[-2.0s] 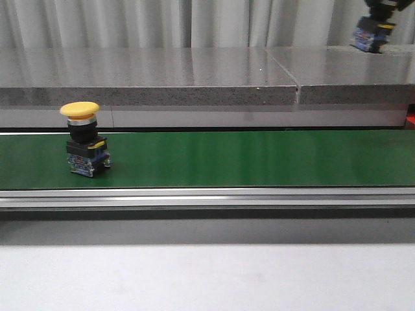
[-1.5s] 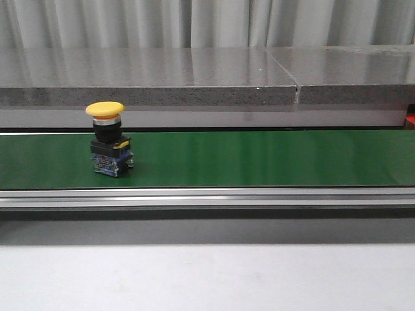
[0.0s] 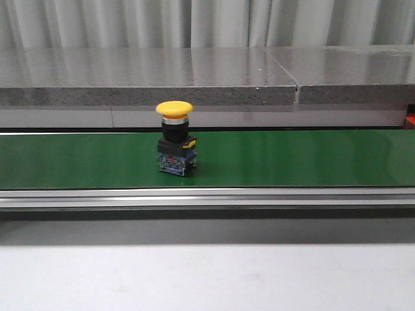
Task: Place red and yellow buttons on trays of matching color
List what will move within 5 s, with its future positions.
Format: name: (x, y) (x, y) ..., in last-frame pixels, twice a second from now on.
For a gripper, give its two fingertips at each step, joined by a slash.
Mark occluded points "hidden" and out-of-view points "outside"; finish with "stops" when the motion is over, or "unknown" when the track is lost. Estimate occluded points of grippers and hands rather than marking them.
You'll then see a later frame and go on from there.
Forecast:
yellow push button: (176, 138) (196, 138) (219, 138) (242, 137) (266, 137) (293, 137) (309, 131) (343, 79) hidden hidden hidden
robot's right gripper: outside outside outside outside (374, 0)/outside (308, 88)/(335, 87) (300, 115)/(315, 112) (318, 58)/(338, 59) outside outside outside

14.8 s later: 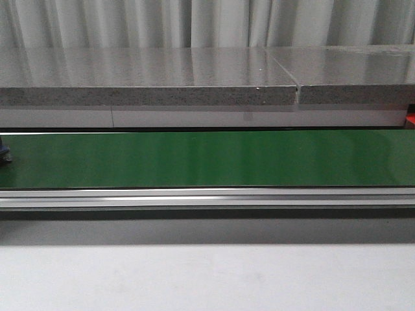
red push button: (1, 146) (9, 135) (28, 134) (47, 133) (66, 133) (85, 133) (109, 133) (132, 133) (153, 133) (176, 133) (195, 132)
yellow push button: hidden hidden hidden hidden hidden hidden hidden hidden hidden (1, 153) (3, 137)

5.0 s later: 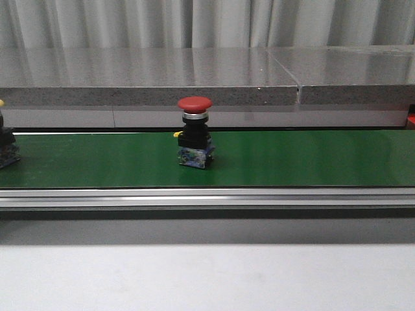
red push button: (195, 132) (217, 132) (238, 132) (255, 130) (295, 105) (346, 71) hidden hidden hidden hidden hidden
yellow push button: (3, 137) (17, 135) (34, 134) (54, 133) (75, 133) (95, 133) (114, 133) (136, 133) (157, 132) (179, 132) (199, 132)
robot's right gripper: outside (373, 9)/outside (272, 69)/(306, 67) (247, 112)/(272, 106) (262, 96)/(282, 93) (387, 34)/(413, 38) outside outside outside outside outside

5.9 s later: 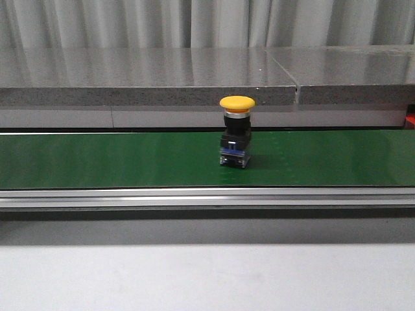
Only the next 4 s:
yellow push button: (237, 132) (259, 132) (280, 131) (299, 130) (319, 115) (376, 56) hidden hidden hidden
robot's right gripper: outside outside (349, 24)/(388, 32) (292, 113)/(326, 113) (293, 110)/(315, 108) (349, 29)/(376, 33) outside outside outside

